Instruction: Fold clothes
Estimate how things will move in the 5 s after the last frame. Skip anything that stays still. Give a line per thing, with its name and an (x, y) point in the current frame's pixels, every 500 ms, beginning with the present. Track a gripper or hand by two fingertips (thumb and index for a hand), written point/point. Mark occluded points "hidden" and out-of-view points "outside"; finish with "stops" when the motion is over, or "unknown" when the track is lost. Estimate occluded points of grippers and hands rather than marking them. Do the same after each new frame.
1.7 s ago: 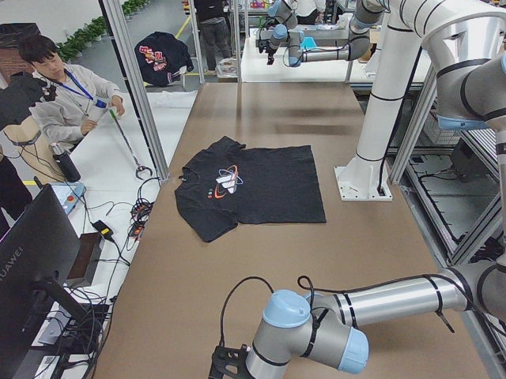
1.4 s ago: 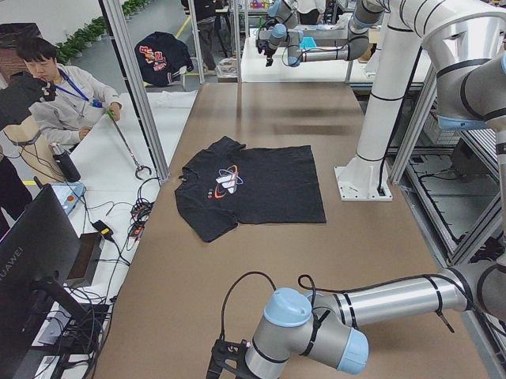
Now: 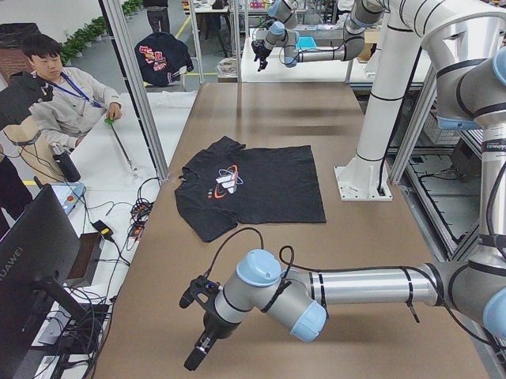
left gripper: (187, 367)/(193, 370) (189, 324)/(194, 327) (191, 281)/(196, 284) (193, 253)/(198, 255) (195, 248)/(200, 251) (198, 244)/(203, 246) (199, 241)/(205, 243) (200, 240)/(204, 242) (201, 239)/(203, 240) (206, 229)/(208, 231) (212, 220)/(214, 221)
right gripper: (258, 70)/(262, 71) (251, 90)/(254, 91) (243, 109)/(247, 110) (239, 122)/(242, 123) stops

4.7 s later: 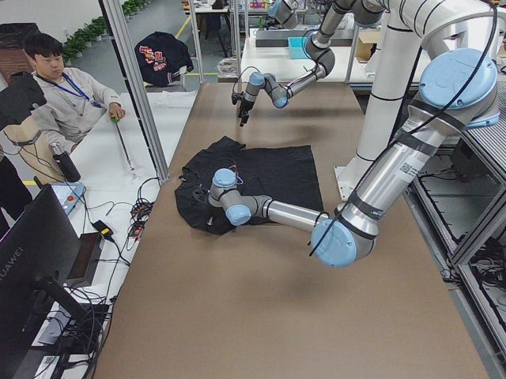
left gripper: (208, 226)/(210, 227) (214, 217)/(216, 218) (220, 208)/(222, 209) (223, 202)/(225, 203) stops
right gripper: (240, 126)/(243, 126) (240, 126)/(243, 127) (240, 126)/(243, 127) (238, 128)/(241, 128) (231, 131)/(234, 132) (226, 135)/(229, 135) (223, 137)/(226, 138) (222, 138)/(225, 139) (221, 137)/(223, 138) (220, 136)/(221, 137) (218, 141)/(220, 142)

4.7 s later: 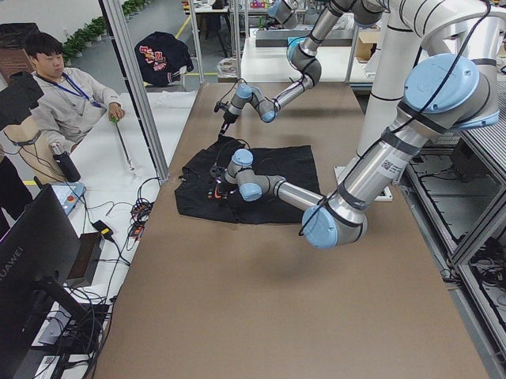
left gripper: (221, 201)/(223, 201) (221, 201)/(223, 201) (221, 201)/(224, 201) (222, 200)/(225, 201) (222, 199)/(226, 200) (225, 198)/(229, 199) (242, 201)/(247, 203) (271, 208)/(276, 210) (300, 215)/(304, 217) (319, 221)/(324, 223) (325, 227)/(331, 229)
right gripper: (219, 136)/(221, 137) (218, 143)/(219, 144) (217, 150)/(218, 151) (217, 152)/(219, 152) (218, 152)/(221, 152) (223, 151)/(226, 152) (240, 149)/(243, 150) (264, 147)/(267, 148) (287, 146)/(291, 146) (302, 144)/(306, 145) (304, 144)/(307, 144)

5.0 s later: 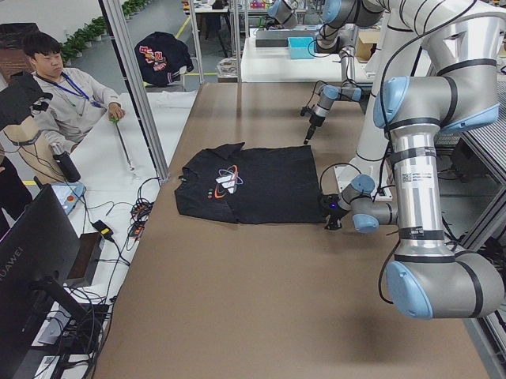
green-handled reacher tool: (123, 144) (123, 144) (123, 144) (124, 143) (125, 142) (126, 141) (127, 141) (128, 139) (129, 138) (127, 123) (125, 106)
left gripper: (326, 227)/(331, 230) (326, 225)/(331, 228) (326, 223)/(331, 226) (325, 222)/(329, 224) (324, 221)/(327, 223) (324, 221)/(327, 223) (324, 221)/(327, 223) (324, 221)/(327, 223) (324, 221)/(327, 223) (316, 210)/(319, 211) (308, 196)/(310, 197)
right gripper: (304, 144)/(307, 144) (304, 144)/(307, 145) (304, 144)/(308, 145) (304, 144)/(308, 145) (304, 144)/(308, 145) (304, 145)/(308, 146) (304, 145)/(308, 146) (306, 146)/(308, 146) (307, 146)/(308, 147) (301, 140)/(303, 141) (294, 134)/(296, 135)
hand on the right: (111, 116)/(117, 119) (111, 116)/(117, 119) (112, 116)/(117, 119) (112, 115)/(117, 118) (112, 114)/(118, 117) (113, 112)/(119, 115) (114, 111)/(120, 114) (116, 109)/(122, 112) (119, 107)/(125, 111) (120, 104)/(126, 108) (121, 101)/(126, 104)

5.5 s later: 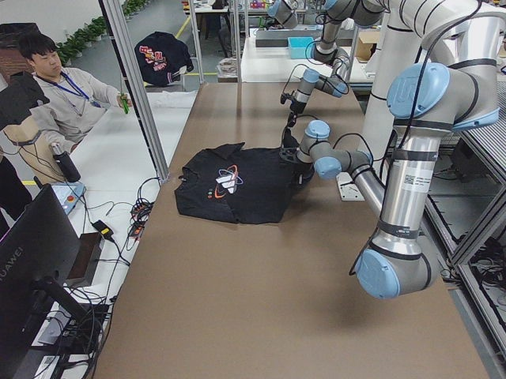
black printed T-shirt: (242, 182) (260, 184) (278, 185) (293, 186) (288, 187) (282, 187) (279, 189) (276, 190) stops
green-handled reacher tool: (123, 88) (123, 87) (122, 86) (121, 84) (116, 72) (111, 61) (110, 58) (112, 64) (115, 69) (111, 73) (103, 76)
left gripper: (299, 183)/(301, 184) (317, 177)/(319, 178) (335, 171)/(337, 172) (347, 167)/(349, 167) (319, 172)/(321, 173) (291, 178)/(293, 178) (271, 186)/(274, 186) (260, 197)/(263, 198) (249, 208)/(252, 209) (249, 214)/(252, 215) (256, 218)/(260, 219)
right gripper: (287, 127)/(289, 128) (303, 120)/(305, 120) (319, 113)/(321, 113) (331, 107)/(333, 107) (313, 108)/(316, 108) (296, 109)/(298, 109) (282, 116)/(284, 116) (272, 128)/(274, 129) (262, 141)/(264, 141) (257, 145)/(259, 146) (256, 144)/(258, 145)

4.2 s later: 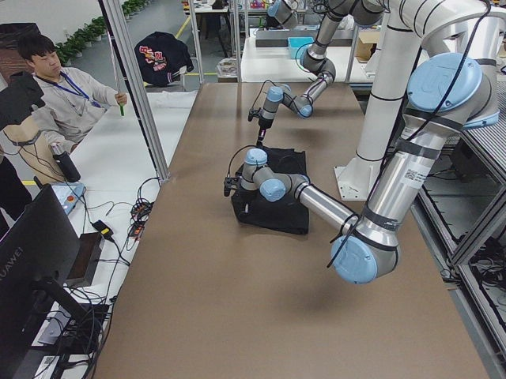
black printed T-shirt: (273, 192) (273, 192) (273, 192) (273, 192) (273, 192) (273, 192) (273, 192) (268, 192) (260, 192) (249, 191) (237, 190)
green-handled reacher tool: (115, 71) (108, 74) (100, 78) (98, 83) (107, 90) (111, 95) (111, 97) (117, 94) (130, 87) (132, 92) (132, 98)
left gripper: (244, 212)/(247, 213) (252, 216)/(255, 217) (259, 219)/(263, 220) (270, 223)/(275, 224) (288, 227)/(293, 228) (299, 230)/(303, 231) (300, 232)/(303, 233) (287, 230)/(290, 231) (262, 226)/(264, 226) (234, 215)/(236, 216) (205, 204)/(208, 205)
hand on the left: (77, 144)/(75, 148) (77, 144)/(75, 148) (77, 144)/(75, 148) (77, 144)/(75, 148) (77, 144)/(75, 148) (80, 135)/(78, 139) (84, 114)/(85, 117) (88, 108)/(90, 111) (91, 114)/(94, 117) (89, 116)/(92, 119) (86, 118)/(90, 121)
hand on the right: (119, 96)/(124, 98) (119, 97)/(124, 99) (119, 99)/(124, 101) (119, 99)/(124, 102) (117, 99)/(122, 101) (115, 99)/(121, 102) (114, 99)/(119, 103) (109, 102)/(114, 107) (103, 107)/(108, 111) (101, 109)/(106, 113) (99, 111)/(104, 114)

